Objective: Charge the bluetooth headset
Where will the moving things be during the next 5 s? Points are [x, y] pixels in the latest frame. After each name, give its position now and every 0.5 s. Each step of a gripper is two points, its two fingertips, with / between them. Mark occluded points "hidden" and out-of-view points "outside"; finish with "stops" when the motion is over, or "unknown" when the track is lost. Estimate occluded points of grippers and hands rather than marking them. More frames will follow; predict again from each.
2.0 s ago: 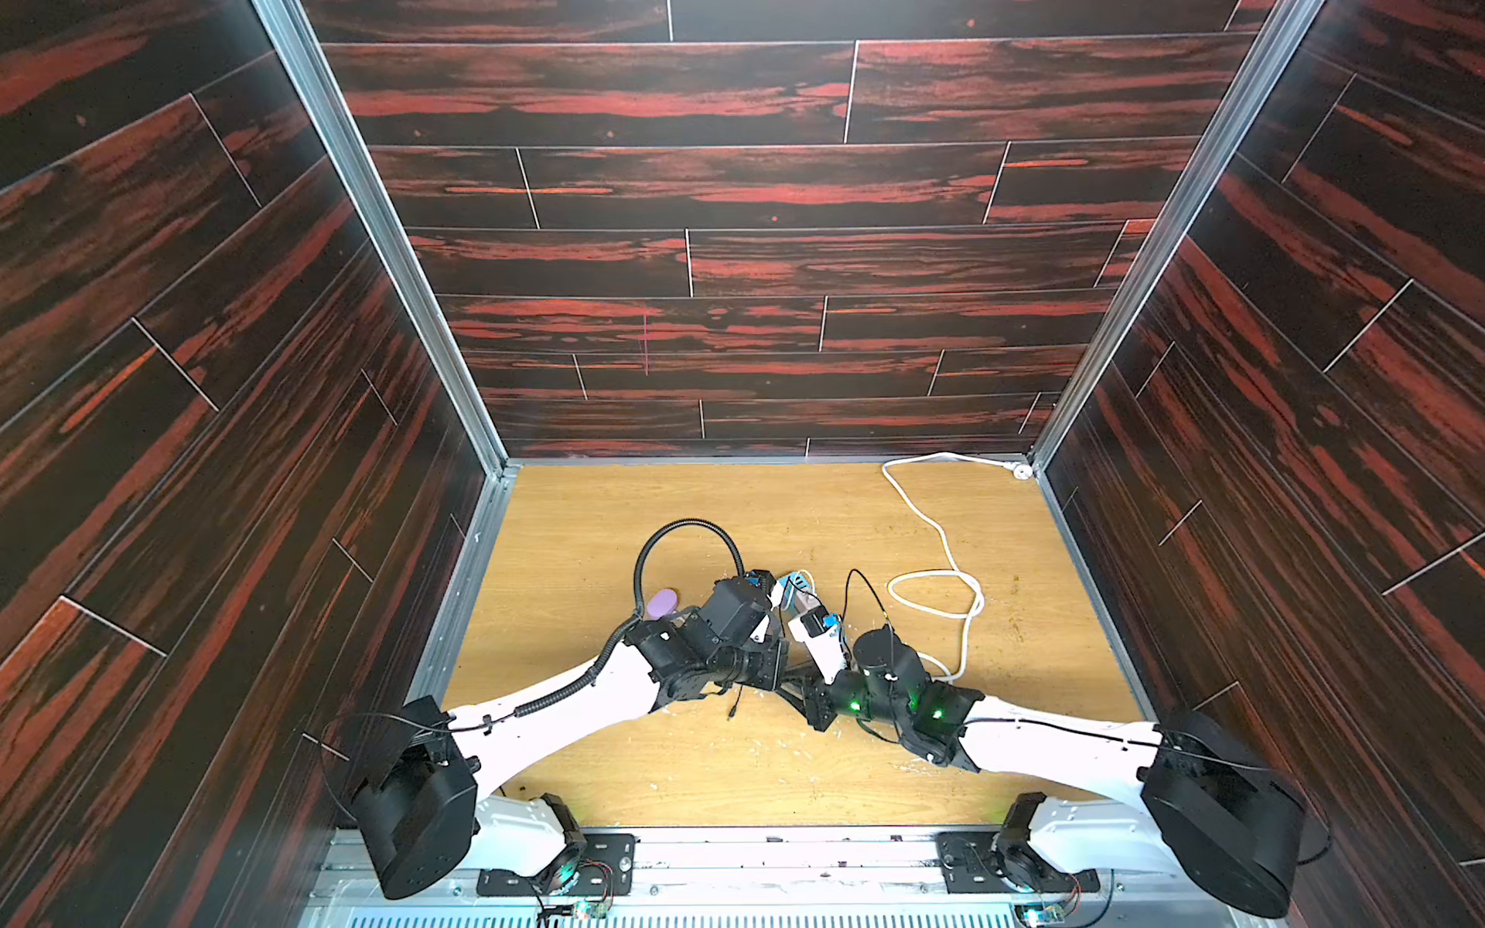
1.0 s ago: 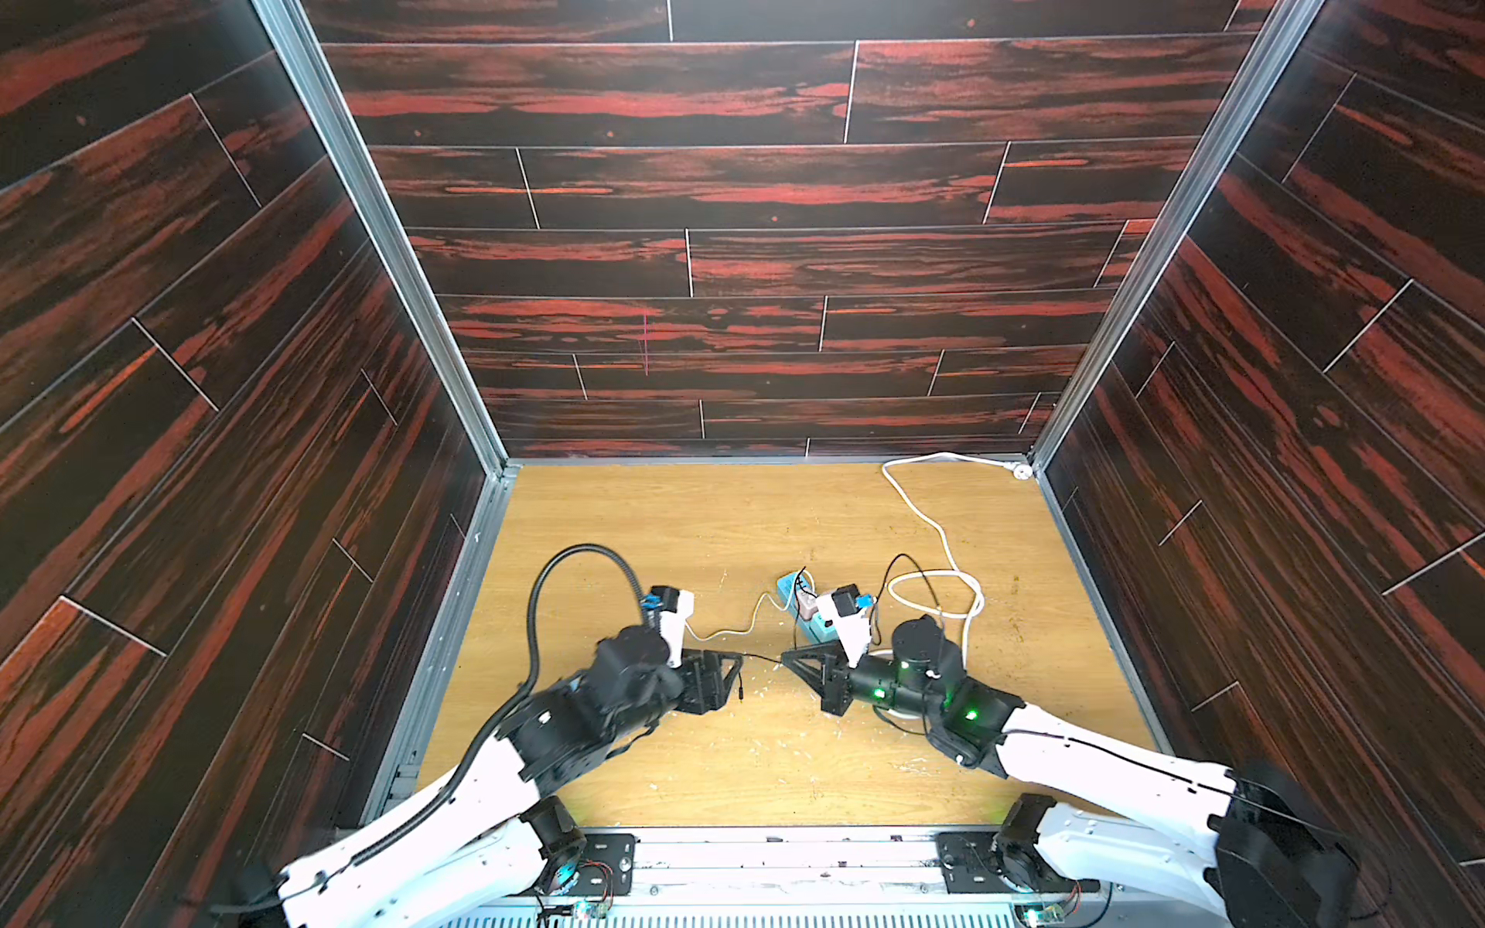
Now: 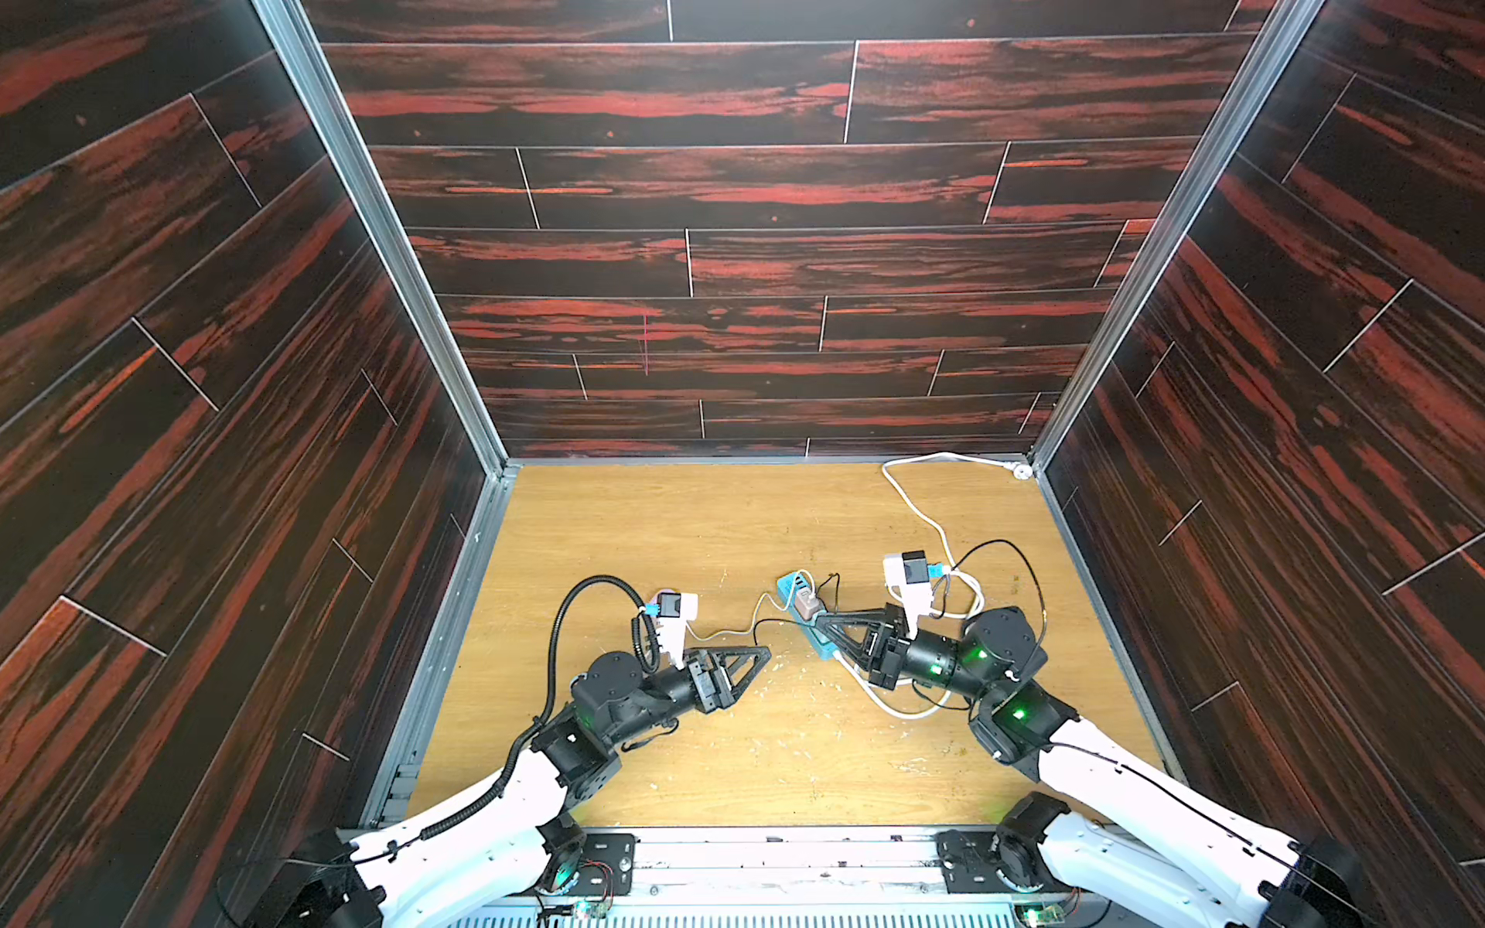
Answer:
black charging cable: [805, 617] [811, 612] [815, 612] [817, 611] [819, 608] [821, 606] [822, 605] [824, 603] [826, 616] [828, 629] [833, 656]
robot's left gripper: [748, 650]/[768, 652] [755, 651]/[771, 654] [759, 650]/[767, 652] [756, 651]/[771, 654] [770, 648]/[777, 650] [767, 647]/[777, 651] [778, 645]/[785, 648] [779, 645]/[780, 646] [775, 652]/[775, 652] [768, 659]/[769, 659] [779, 679]/[780, 680]
robot's right gripper: [817, 621]/[817, 621] [822, 615]/[822, 615] [828, 611]/[828, 611] [831, 611]/[831, 611] [836, 610]/[836, 609] [840, 606]/[840, 605] [842, 605]/[842, 605] [846, 602]/[846, 602] [843, 612]/[843, 607] [850, 639]/[856, 628] [835, 641]/[840, 626]

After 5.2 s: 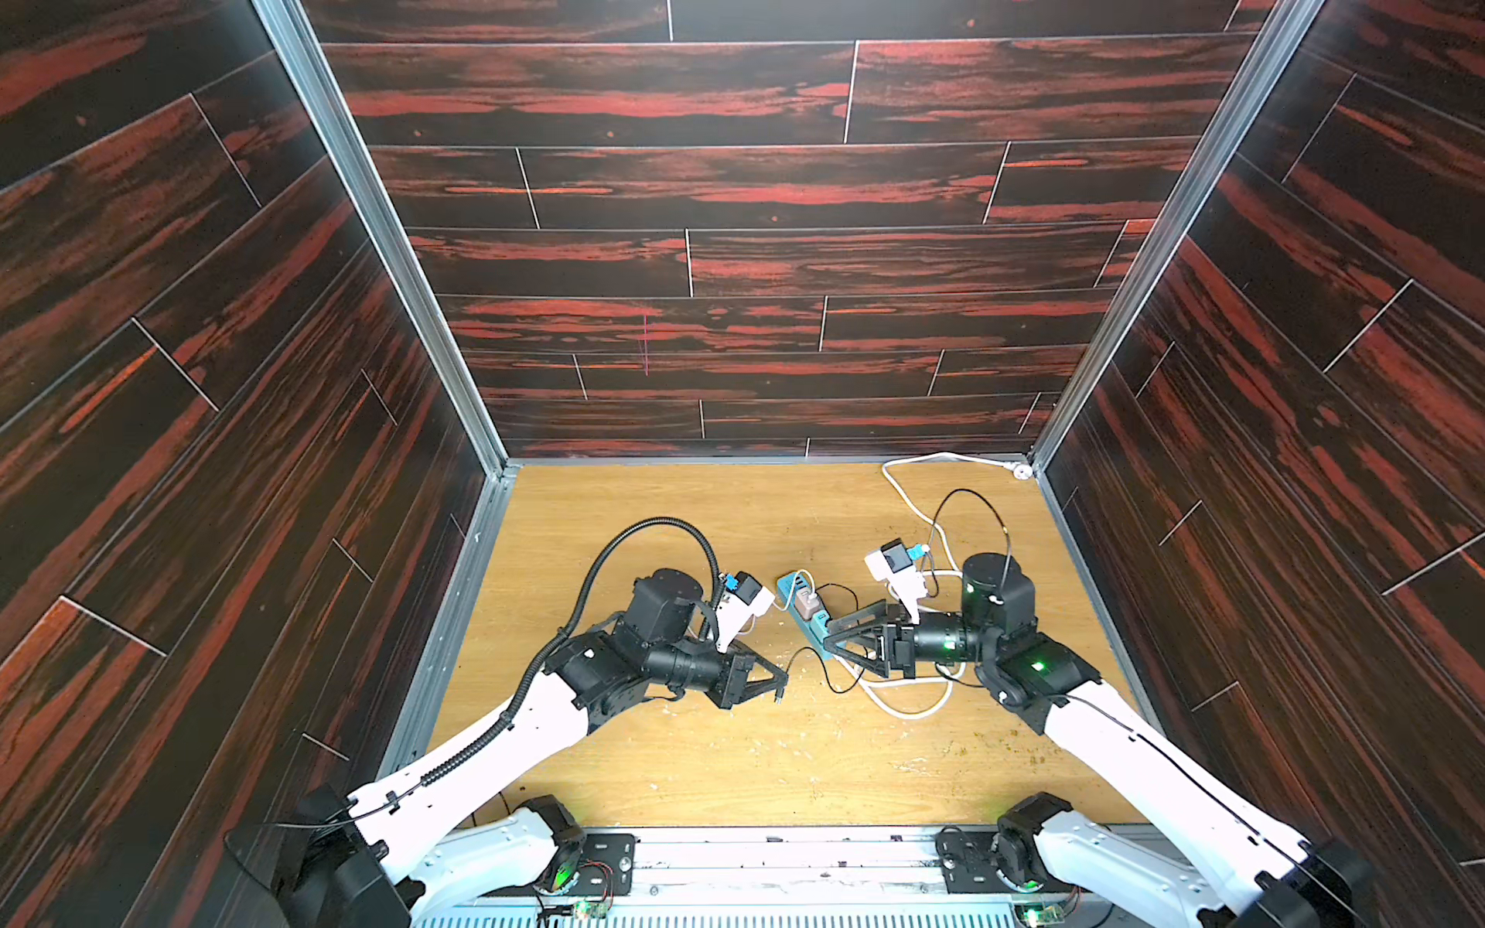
robot's right gripper: [825, 643]/[828, 630] [800, 669]/[799, 659] [790, 674]/[790, 673] [792, 662]/[792, 662] [797, 648]/[797, 647] [799, 645]/[799, 644] [801, 654]/[803, 646] [804, 649]/[809, 635] [791, 675]/[791, 664] stops

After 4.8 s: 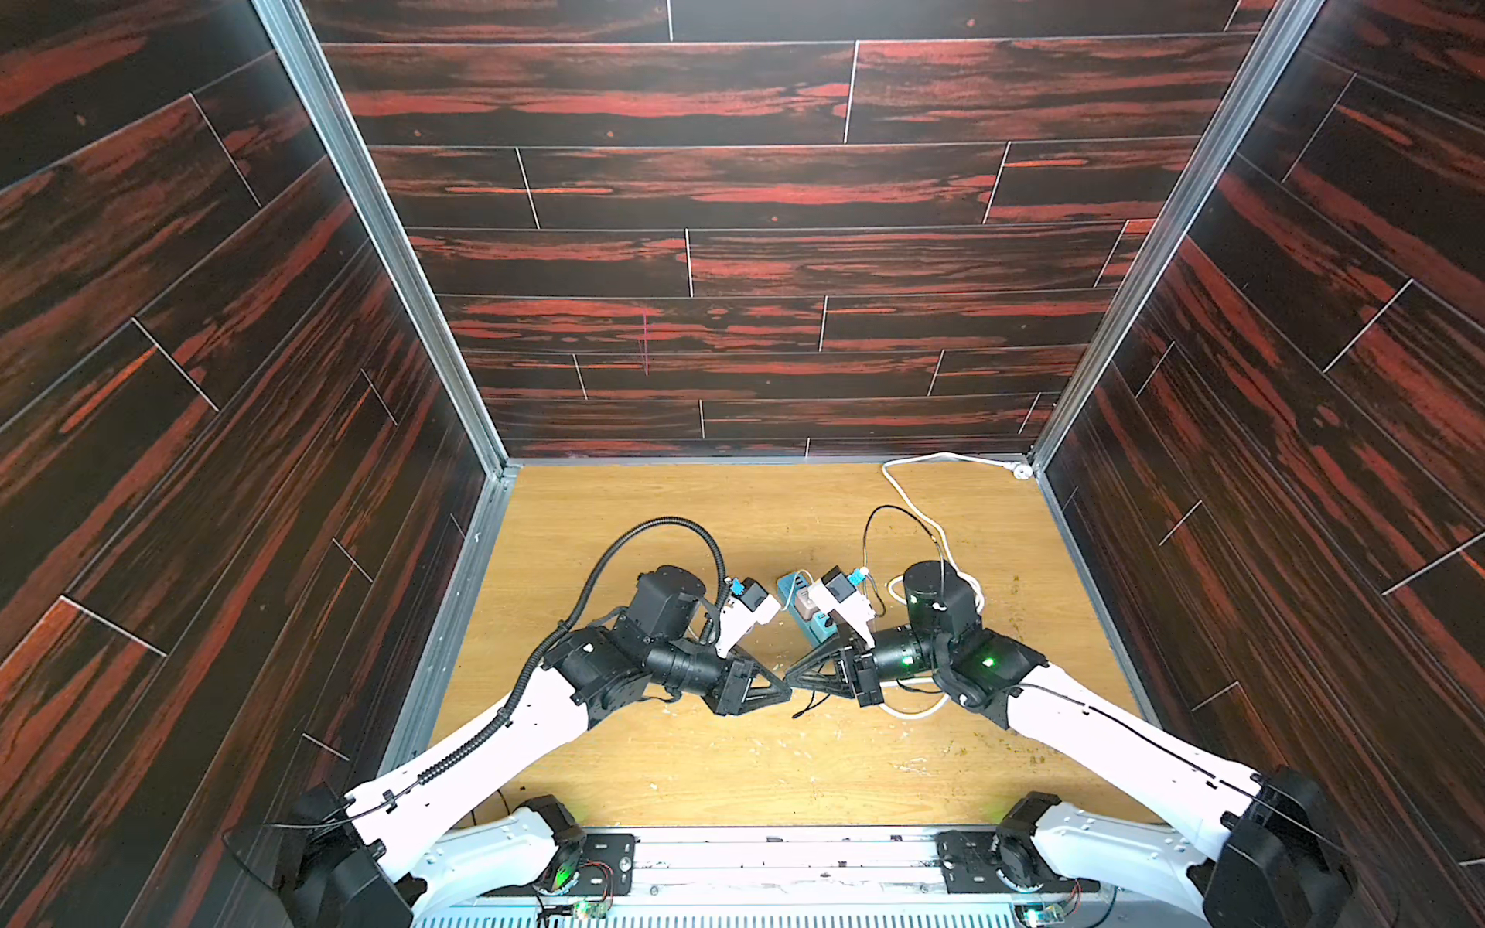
light blue headset case: hidden hidden [589, 689] [589, 689] [589, 693] [589, 701] hidden hidden hidden [643, 664] [673, 623]
black charging cable: [828, 675] [824, 675] [824, 679] [824, 680] [823, 680] [822, 680] [821, 680] [821, 680] [819, 680] [810, 675] [788, 664]
robot's left gripper: [782, 687]/[789, 694] [708, 654]/[741, 660] [577, 681]/[629, 656] [580, 664]/[625, 640] [587, 665]/[628, 643] [568, 691]/[613, 665] [565, 722]/[607, 686] [575, 716]/[613, 686] [585, 712]/[614, 689] [634, 673]/[656, 645] [682, 625]/[690, 593]
robot's right gripper: [787, 680]/[787, 679] [794, 646]/[795, 645] [793, 652]/[793, 651] [793, 658]/[793, 657] [791, 660]/[791, 660] [790, 661]/[791, 660] [789, 657]/[789, 657] [790, 661]/[790, 661] [789, 661]/[789, 660] [778, 648]/[779, 647] [758, 628]/[759, 627]

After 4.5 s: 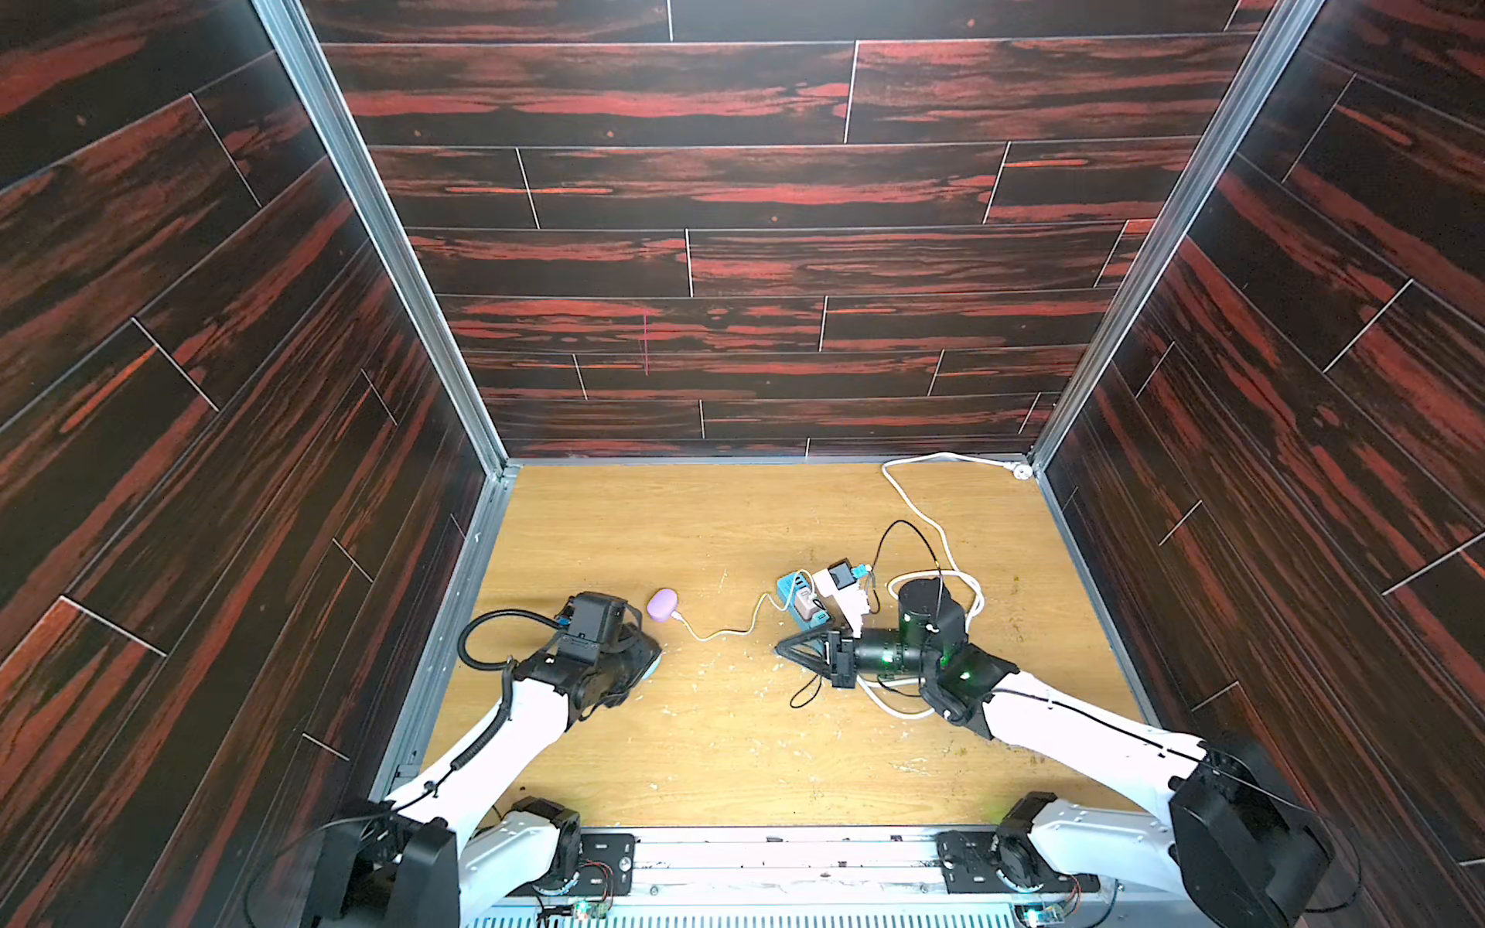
light blue headset case: [643, 664] [673, 623] [703, 583] [716, 578] [723, 571] [726, 562] [729, 558] [731, 554] stops
black charging cable: [810, 675] [788, 664] [767, 653] [759, 641] [757, 636] [754, 631] [754, 629] stops
robot's left gripper: [634, 673]/[656, 645] [682, 625]/[690, 593] [708, 593]/[709, 561] [721, 590]/[721, 558] [729, 582]/[728, 551] [731, 573]/[728, 542] [736, 568]/[732, 537] [739, 565]/[734, 534] stops
robot's right gripper: [778, 648]/[779, 648] [758, 628]/[759, 627] [743, 605]/[744, 604] [742, 585]/[743, 584] [743, 576]/[744, 575] [745, 567]/[747, 566] [747, 564]/[749, 563] [750, 559]/[752, 558] stops

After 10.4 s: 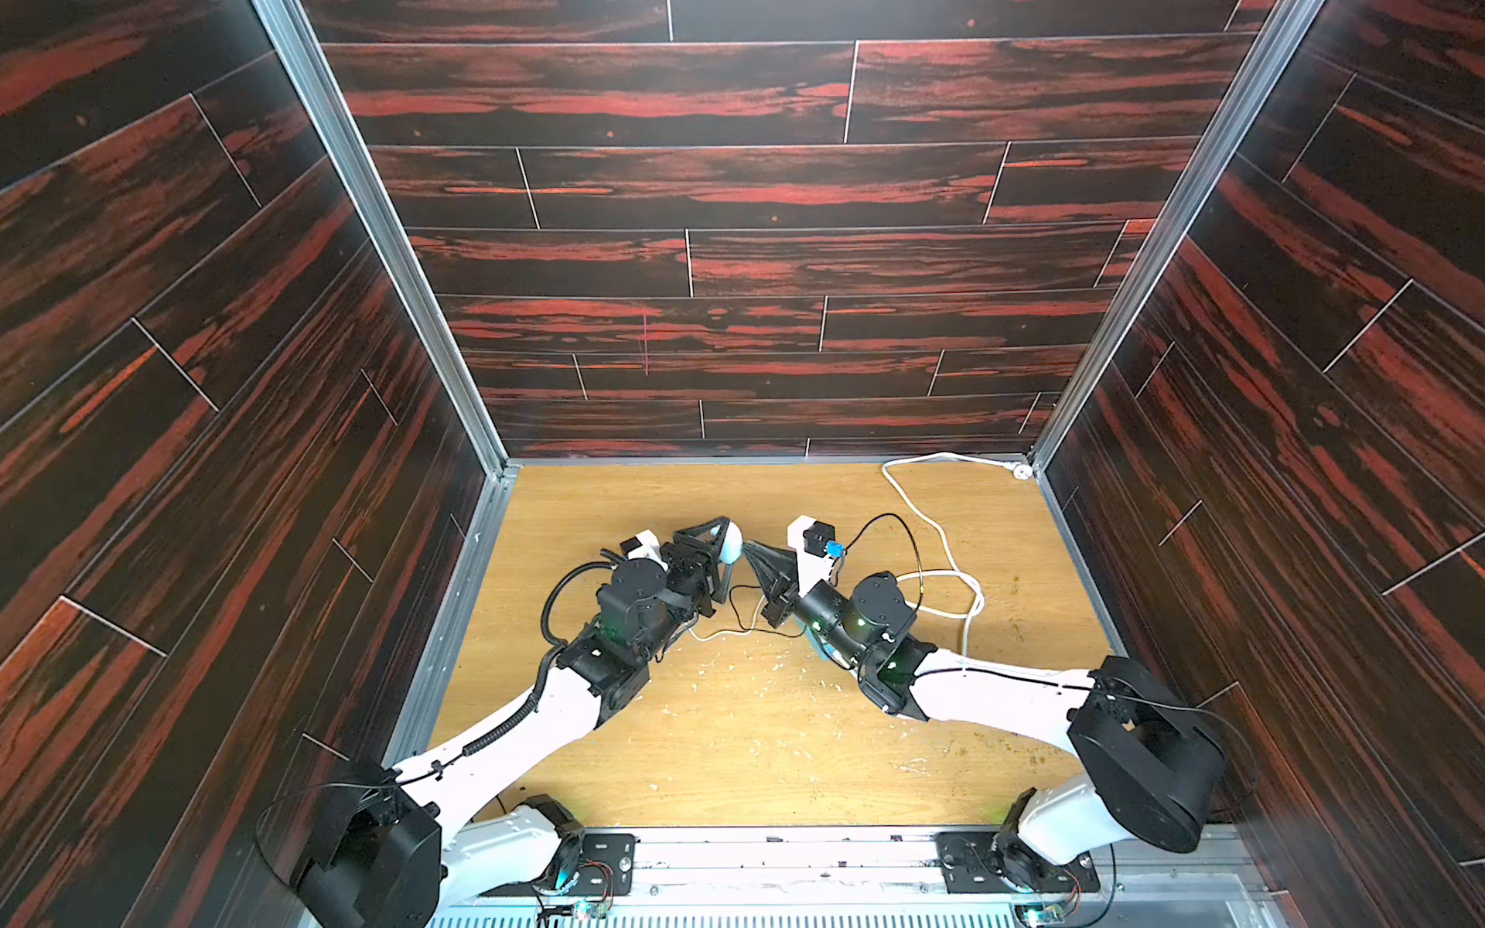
light blue headset case: [726, 543] [731, 548] [731, 541] [731, 541] [730, 541] [728, 546] [726, 548] [724, 551] [728, 573] [723, 578] [719, 585]
robot's left gripper: [735, 553]/[731, 523] [736, 557]/[737, 527] [739, 551]/[738, 522] [738, 550]/[736, 521] [738, 551]/[738, 521] [734, 555]/[734, 525] [730, 557]/[731, 526] [728, 563]/[730, 532] [732, 583]/[736, 553] [725, 591]/[731, 561] [714, 600]/[722, 570]
robot's right gripper: [743, 548]/[745, 547] [749, 552]/[750, 551] [748, 546]/[750, 545] [745, 548]/[747, 547] [746, 548]/[747, 547] [742, 552]/[743, 550] [739, 551]/[740, 550] [741, 557]/[742, 556] [744, 581]/[756, 569] [753, 596]/[769, 581] [748, 602]/[763, 587]

